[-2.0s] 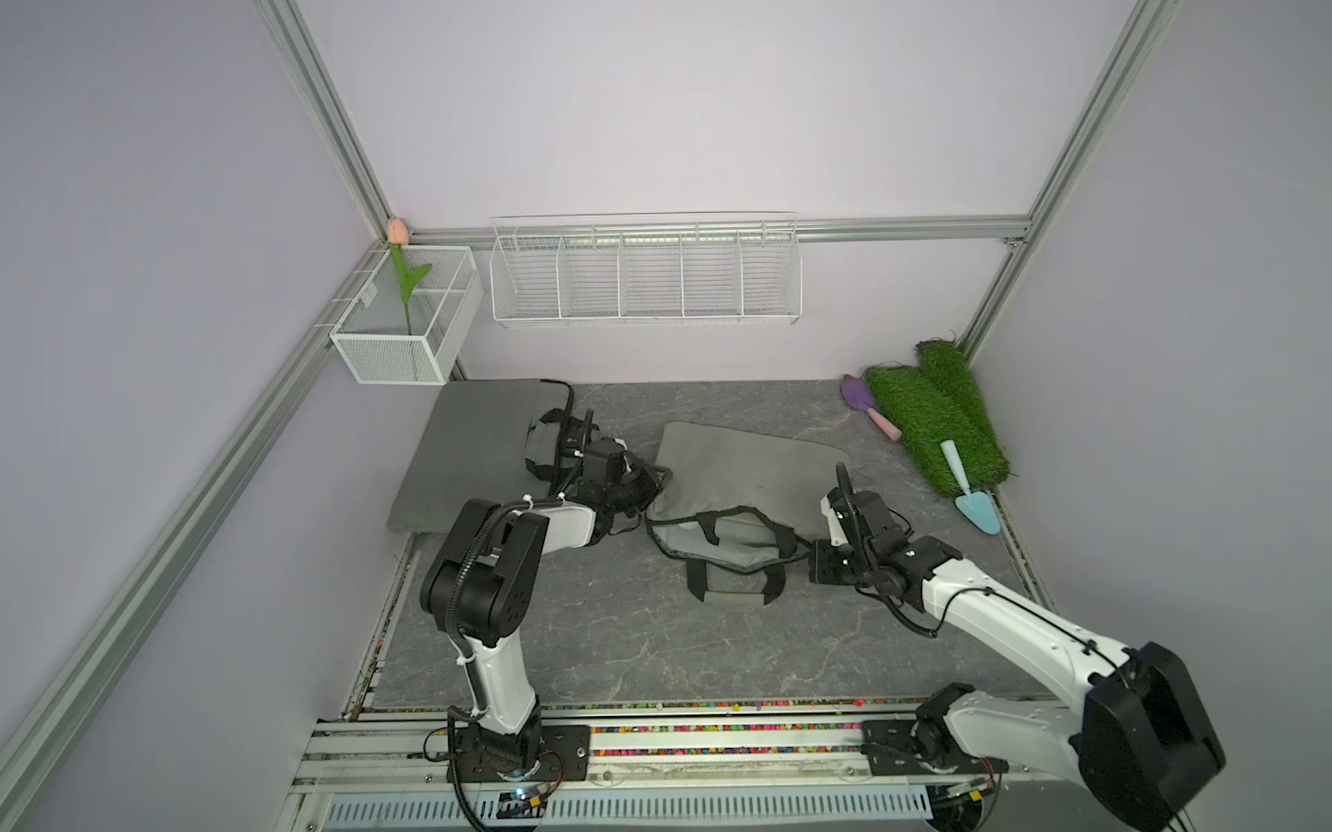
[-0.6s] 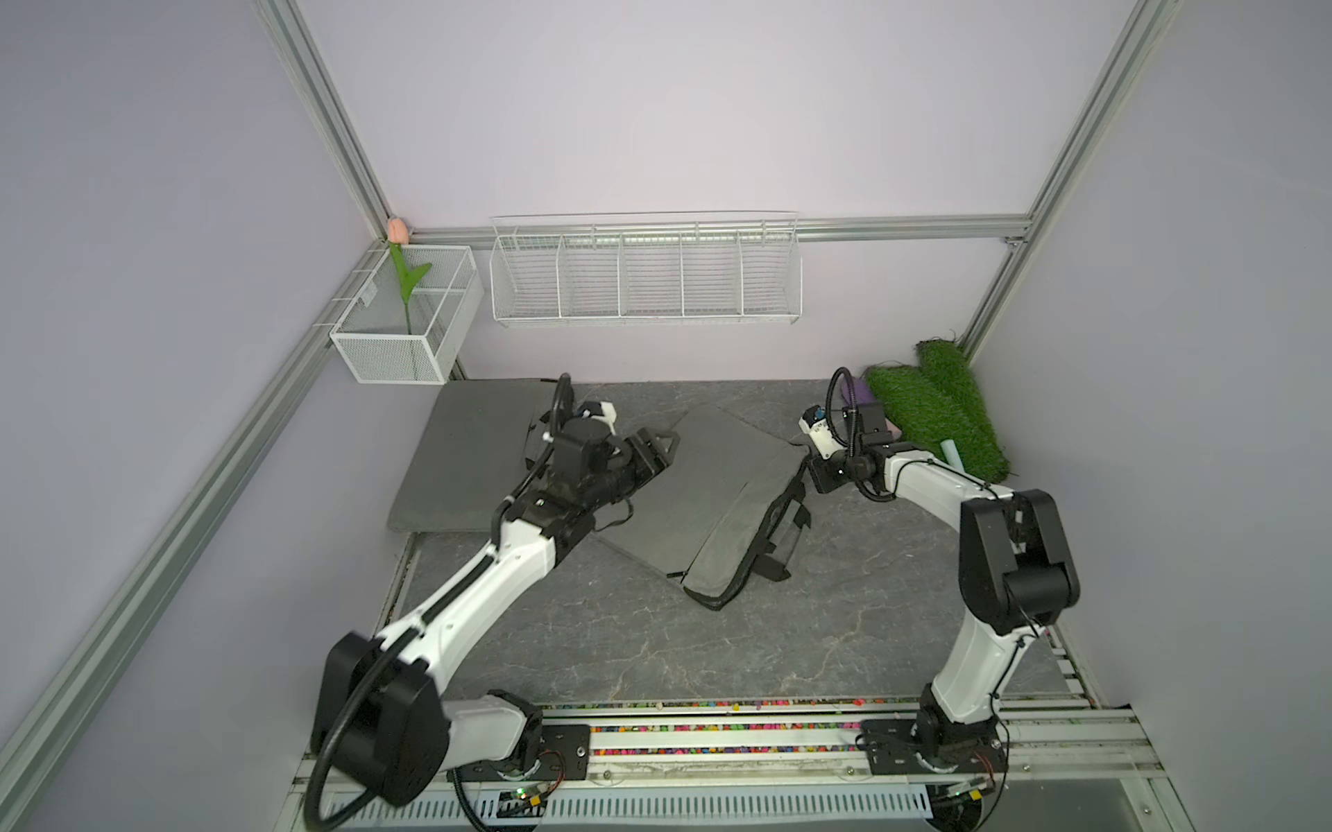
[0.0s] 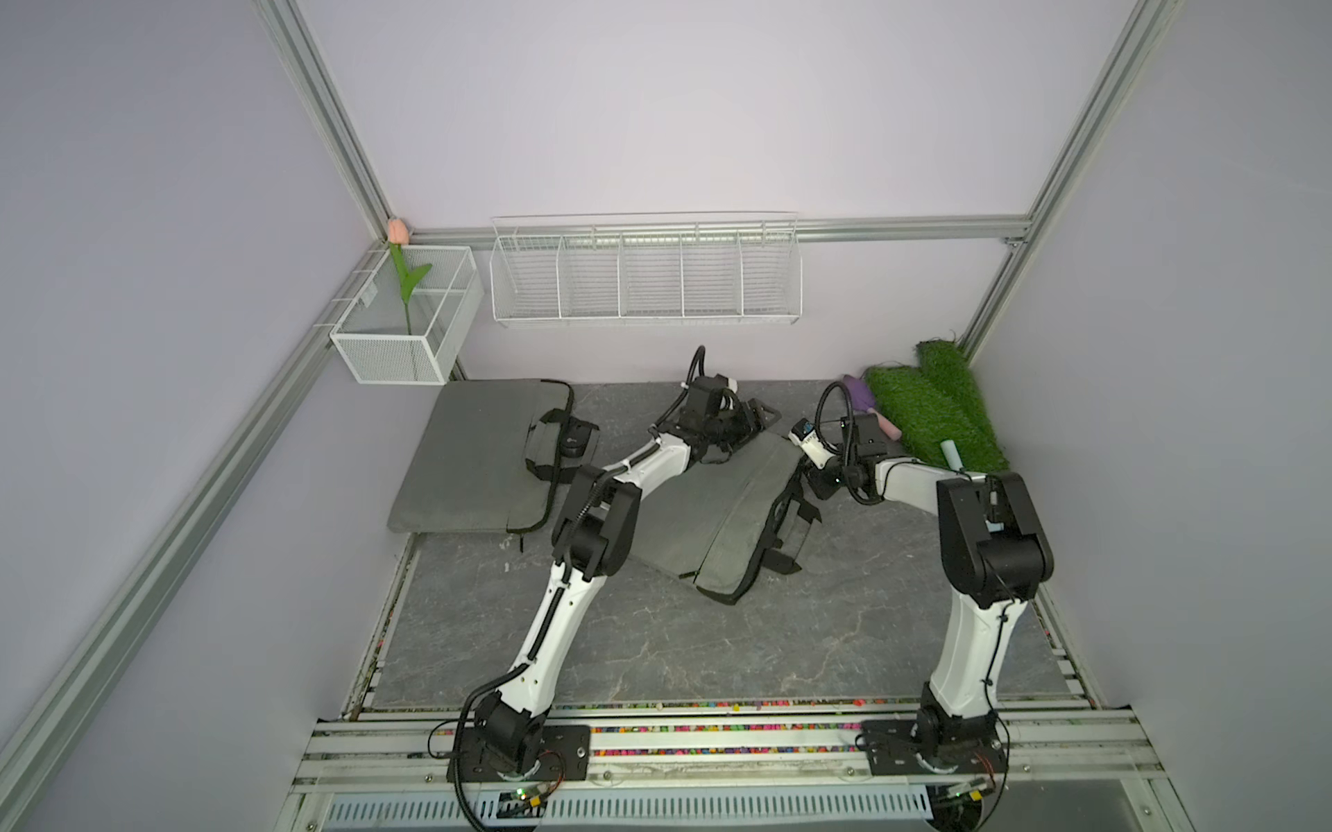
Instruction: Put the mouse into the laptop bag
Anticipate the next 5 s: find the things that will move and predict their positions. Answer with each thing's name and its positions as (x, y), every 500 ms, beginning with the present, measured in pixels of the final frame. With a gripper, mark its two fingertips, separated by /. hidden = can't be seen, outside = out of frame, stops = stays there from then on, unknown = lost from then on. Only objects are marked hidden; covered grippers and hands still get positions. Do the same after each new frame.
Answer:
grey laptop bag with plain face: (708, 501) (699, 500) (697, 499) (699, 499) (697, 495) (676, 496) (662, 506) (648, 517) stops
robot's left gripper: (763, 432)/(784, 417) (778, 428)/(791, 410) (772, 436)/(783, 419) (781, 461)/(792, 441) (809, 452)/(819, 433) (819, 462)/(831, 444) (817, 472)/(830, 455) (781, 480)/(799, 459) (765, 451)/(787, 430) (754, 417)/(780, 390) (750, 420)/(760, 407)
robot's right gripper: (804, 472)/(805, 470) (783, 488)/(785, 486) (778, 503)/(779, 501) (801, 498)/(802, 496) (778, 510)/(780, 508) (768, 540)/(770, 538) (736, 573)/(738, 571) (752, 544)/(754, 543) (761, 537)/(762, 535) (757, 516)/(758, 515) (758, 532)/(759, 531)

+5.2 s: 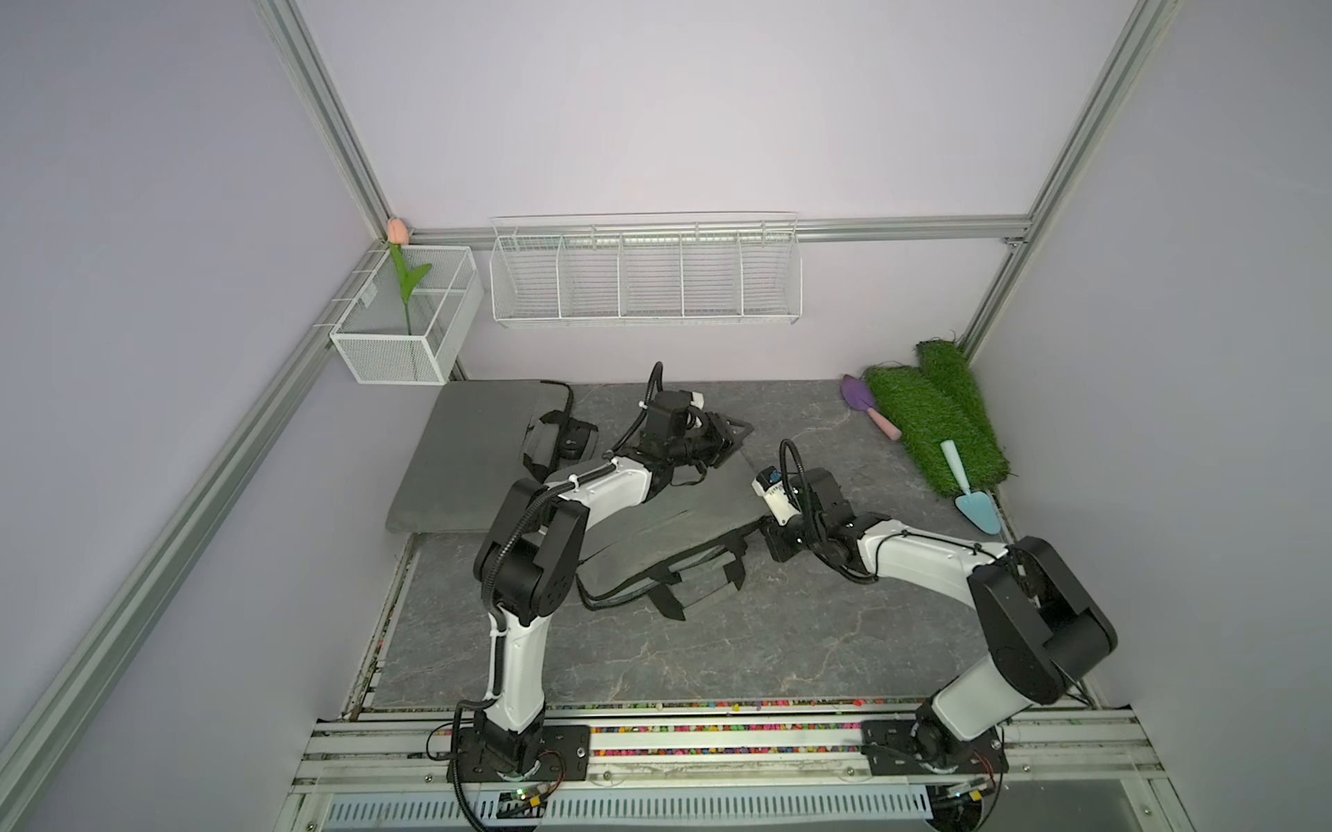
grey laptop bag with plain face: (651, 510) (651, 510) (651, 510) (647, 514) (647, 514) (647, 514) (647, 516) (666, 516) (670, 520) stops
robot's left gripper: (745, 443)/(754, 430) (758, 509)/(759, 509) (767, 515)/(768, 514) (772, 519)/(773, 519) (776, 526)/(776, 525) (776, 526)/(777, 525) (769, 523)/(791, 512) (699, 456)/(731, 435) (699, 525)/(726, 502) (744, 503)/(764, 482) (753, 500)/(771, 480)
robot's right gripper: (762, 530)/(763, 529) (764, 529)/(766, 528) (765, 539)/(767, 537) (739, 558)/(741, 556) (718, 575)/(719, 573) (678, 581)/(680, 578) (682, 580)/(684, 577) (718, 557)/(720, 554) (724, 556)/(725, 553) (718, 582)/(719, 580) (669, 631)/(669, 628)

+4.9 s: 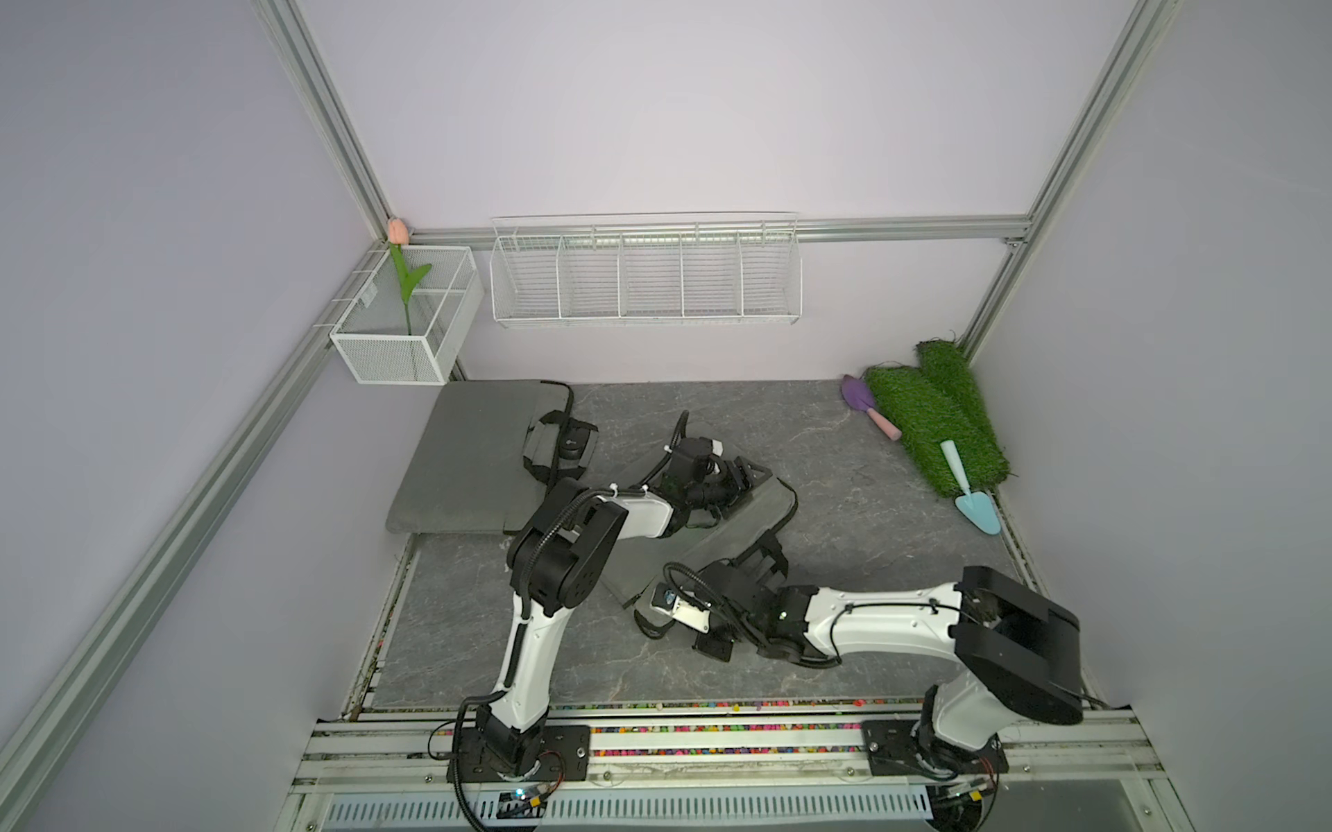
grey laptop bag with plain face: (676, 528) (674, 528) (670, 520) (673, 508) (674, 501) (696, 511) (708, 507) (705, 484) (703, 475) (703, 474) (722, 470)
robot's left gripper: (752, 500)/(771, 480) (755, 500)/(773, 480) (683, 467)/(714, 438) (600, 509)/(633, 480) (592, 540)/(628, 511) (630, 539)/(668, 518) (621, 533)/(652, 511) (688, 471)/(717, 456) (796, 479)/(814, 468) (819, 481)/(830, 471) (820, 471)/(830, 462)
robot's right gripper: (682, 623)/(683, 620) (648, 630)/(649, 628) (704, 623)/(705, 621) (745, 589)/(746, 587) (754, 579)/(756, 578) (757, 605)/(759, 603) (778, 598)/(780, 596) (791, 519)/(793, 518) (794, 530)/(796, 529) (790, 539)/(792, 538) (763, 557)/(765, 556)

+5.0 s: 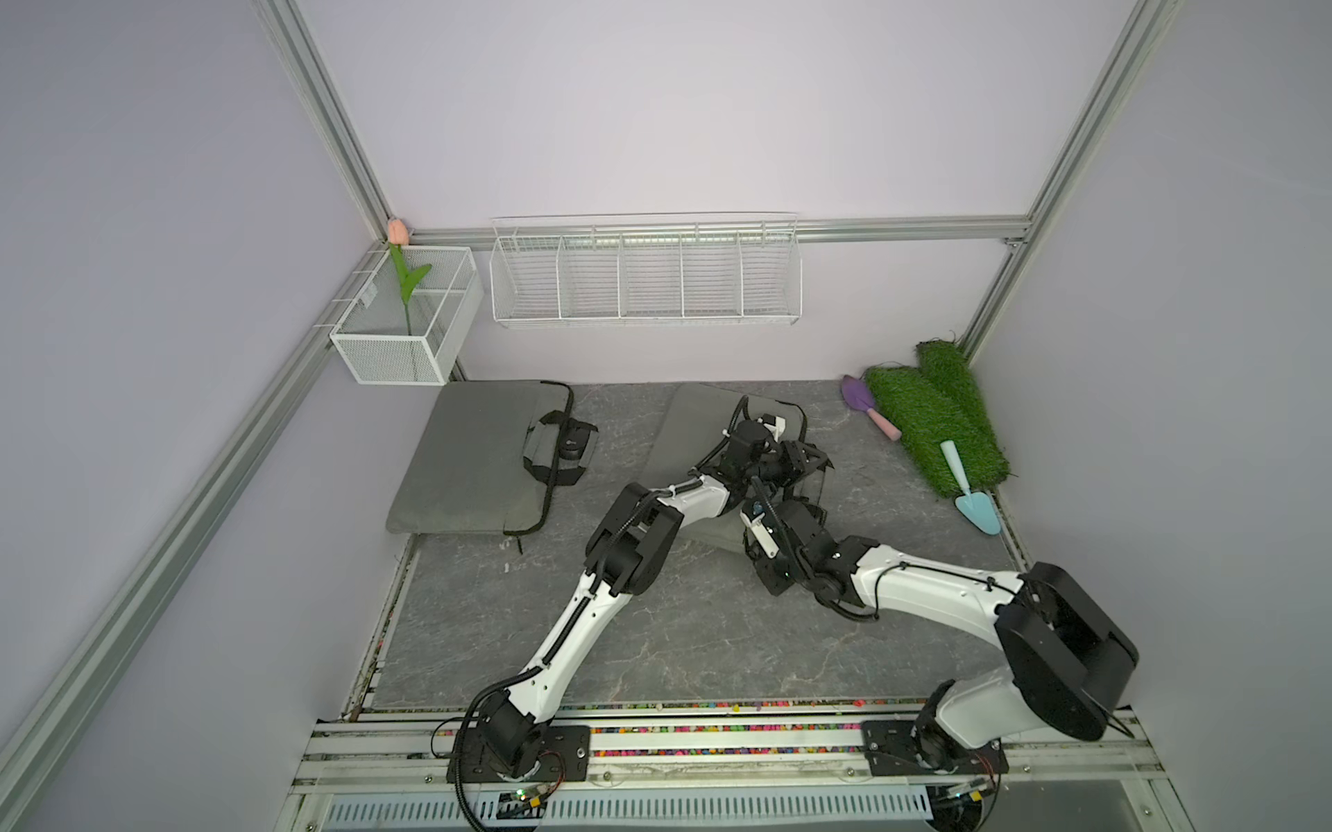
robot's left gripper: (820, 471)/(830, 462) (793, 481)/(811, 464) (770, 506)/(788, 494) (800, 525)/(815, 516) (822, 513)/(831, 505) (821, 494)/(827, 487) (827, 504)/(834, 497) (825, 511)/(835, 500) (796, 503)/(827, 482) (648, 462)/(683, 439) (506, 493)/(548, 461)
robot's right gripper: (763, 557)/(765, 556) (766, 562)/(768, 561) (776, 559)/(778, 558) (776, 560)/(778, 558) (758, 573)/(759, 572) (752, 567)/(754, 566) (734, 553)/(737, 552) (724, 553)/(741, 545) (760, 566)/(788, 550) (718, 585)/(737, 573) (696, 535)/(714, 530)

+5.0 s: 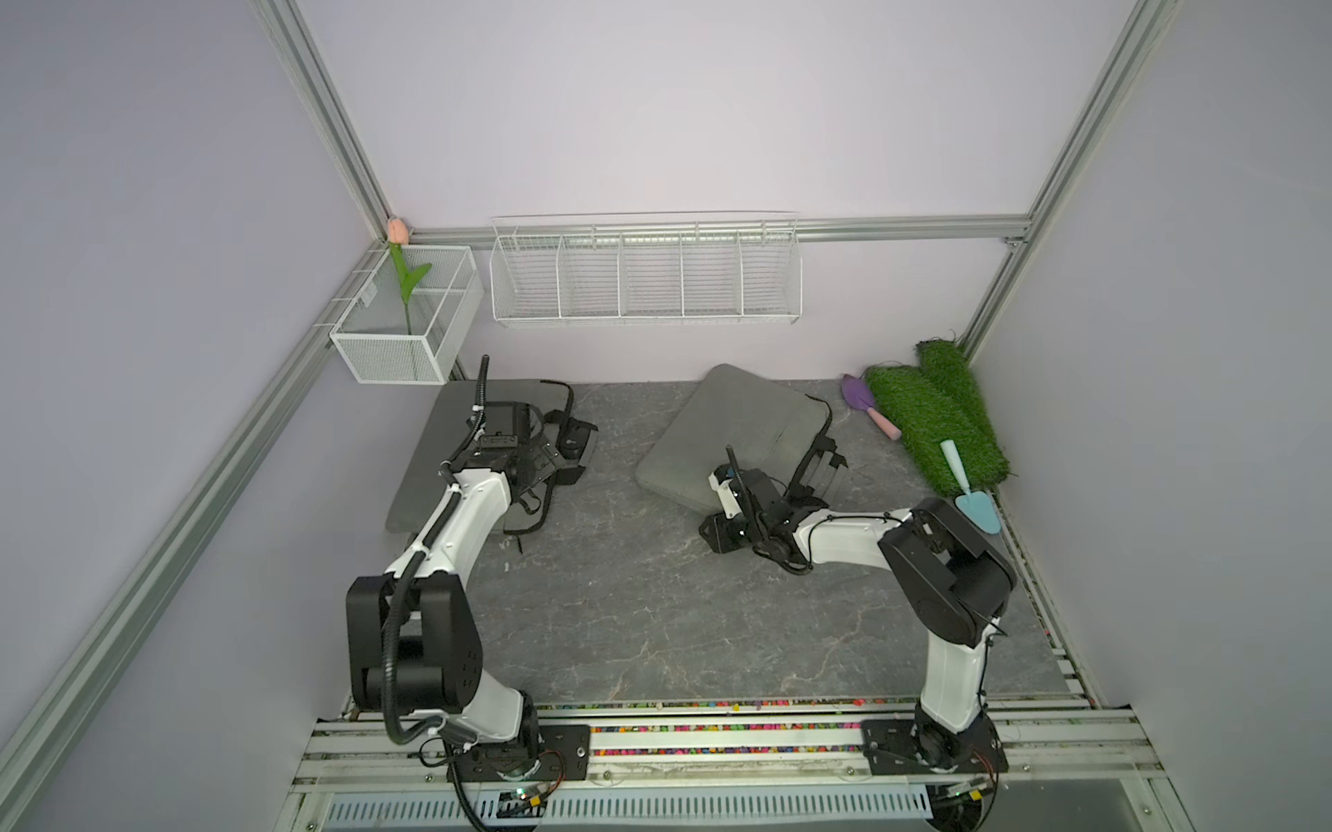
grey laptop bag with plain face: (733, 445) (739, 439) (744, 441) (749, 443) (749, 443) (753, 441) (773, 441) stops
grey laptop bag with zip pocket: (481, 458) (482, 459) (502, 478) (522, 497) (535, 514) (540, 519) (541, 520) (541, 520) (540, 527) (530, 533) (522, 539)
black computer mouse: hidden hidden hidden hidden hidden (610, 555) (610, 555) (610, 556) (614, 565) (613, 591) (599, 618)
robot's left gripper: (506, 489)/(548, 458) (519, 450)/(554, 431) (561, 468)/(562, 467) (598, 526)/(599, 525) (579, 546)/(593, 540) (501, 571)/(531, 542) (488, 524)/(513, 492) (498, 526)/(523, 494) (534, 515)/(560, 489) (578, 510)/(603, 493) (555, 513)/(583, 496)
robot's right gripper: (701, 531)/(719, 526) (718, 516)/(733, 515) (737, 523)/(754, 520) (727, 526)/(744, 523) (722, 539)/(740, 534) (666, 510)/(679, 503) (651, 482)/(669, 478) (637, 484)/(658, 481) (658, 508)/(660, 508) (644, 552)/(646, 551) (628, 575)/(646, 561)

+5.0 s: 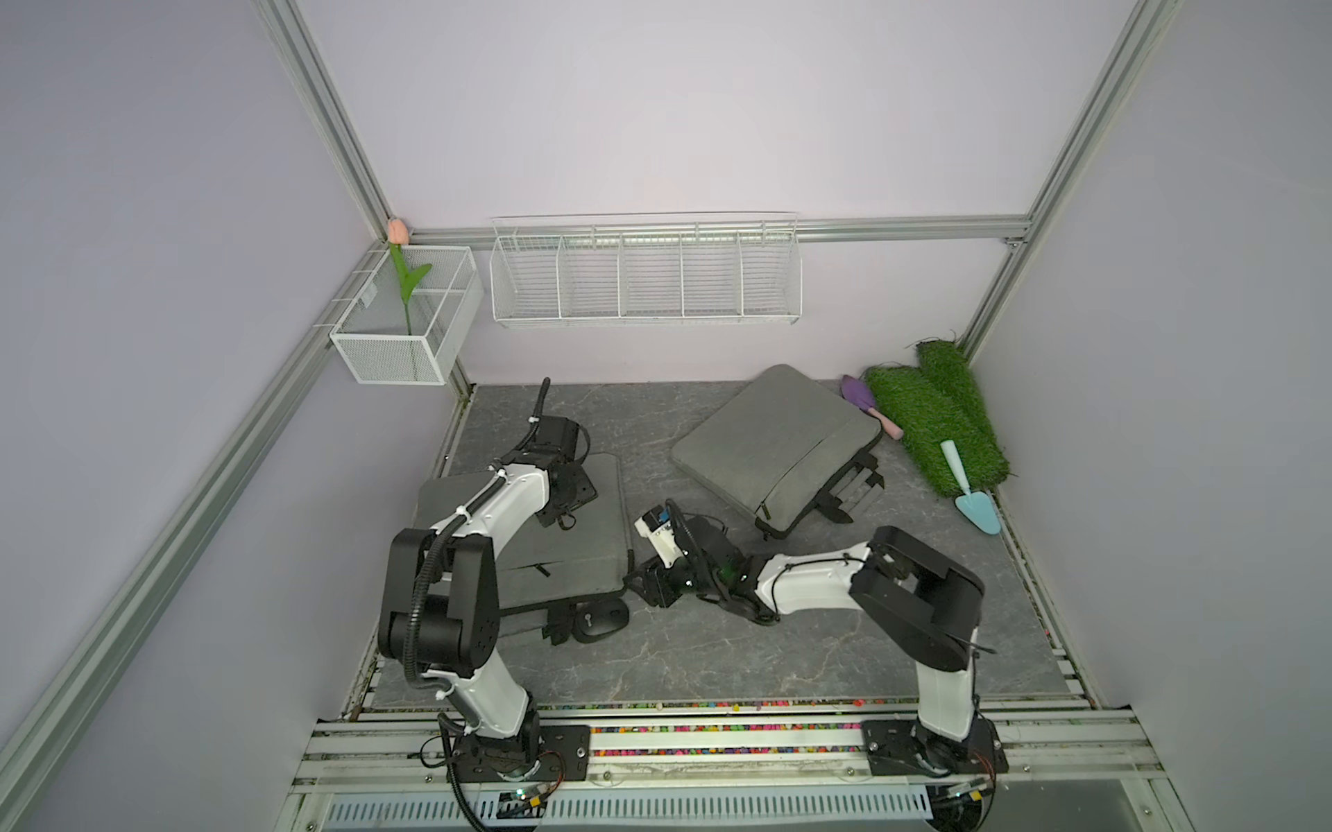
grey laptop bag with zip pocket: (522, 539) (522, 539) (522, 539) (533, 532) (583, 505) stops
black computer mouse: (599, 618) (599, 618) (599, 618) (599, 618) (631, 618) (631, 618) (631, 618) (631, 618) (631, 618) (629, 621) (629, 632)
robot's left gripper: (556, 511)/(584, 494) (557, 520)/(583, 505) (537, 504)/(578, 475) (491, 544)/(536, 505) (495, 569)/(537, 529) (484, 592)/(513, 550) (441, 605)/(462, 558) (465, 594)/(483, 551) (488, 593)/(505, 553) stops
robot's right gripper: (624, 581)/(642, 568) (654, 561)/(668, 546) (625, 572)/(643, 560) (632, 543)/(634, 542) (686, 448)/(701, 443) (627, 543)/(645, 527) (553, 599)/(577, 571) (601, 582)/(603, 580) (654, 566)/(673, 547) (614, 581)/(640, 544) (604, 606)/(625, 571)

